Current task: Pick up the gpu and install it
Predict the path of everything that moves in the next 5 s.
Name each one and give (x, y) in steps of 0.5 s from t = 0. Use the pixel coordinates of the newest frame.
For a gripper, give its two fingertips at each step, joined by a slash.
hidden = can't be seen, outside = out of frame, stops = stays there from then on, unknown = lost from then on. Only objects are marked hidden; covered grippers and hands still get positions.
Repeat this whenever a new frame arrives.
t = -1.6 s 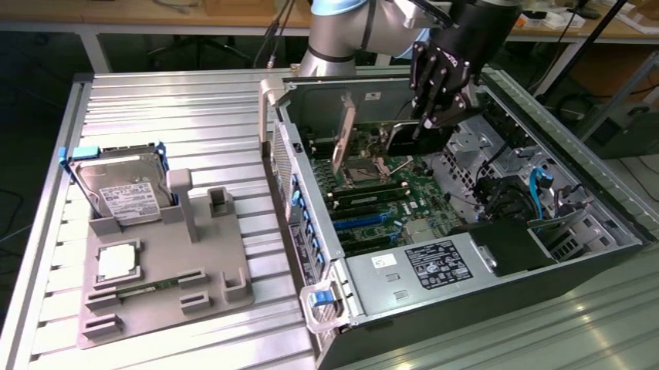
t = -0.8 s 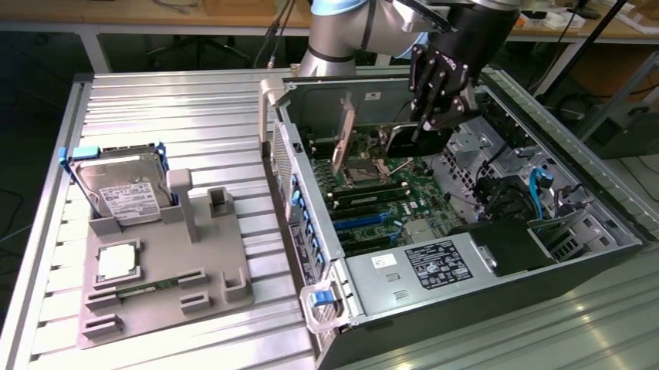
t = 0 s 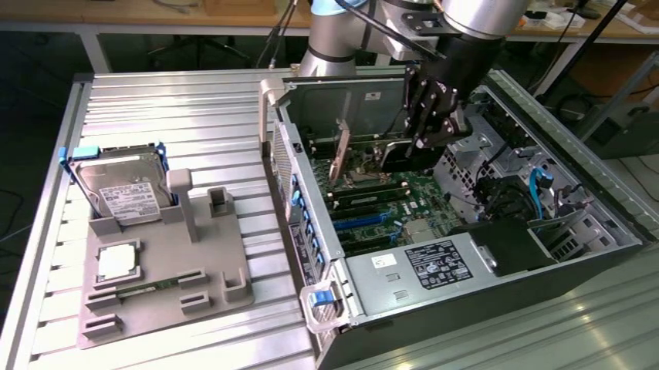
graphics card with black heatsink: (387, 158) (385, 164) (383, 170) (381, 177) (379, 183) (375, 188) (371, 193) (370, 195) stops
gripper: (407, 144)/(412, 152) (404, 151)/(409, 160) (403, 157)/(407, 165) (400, 164)/(404, 173) (395, 170)/(400, 179) (392, 175)/(396, 184) (388, 180)/(392, 189) (384, 183)/(388, 192) stops

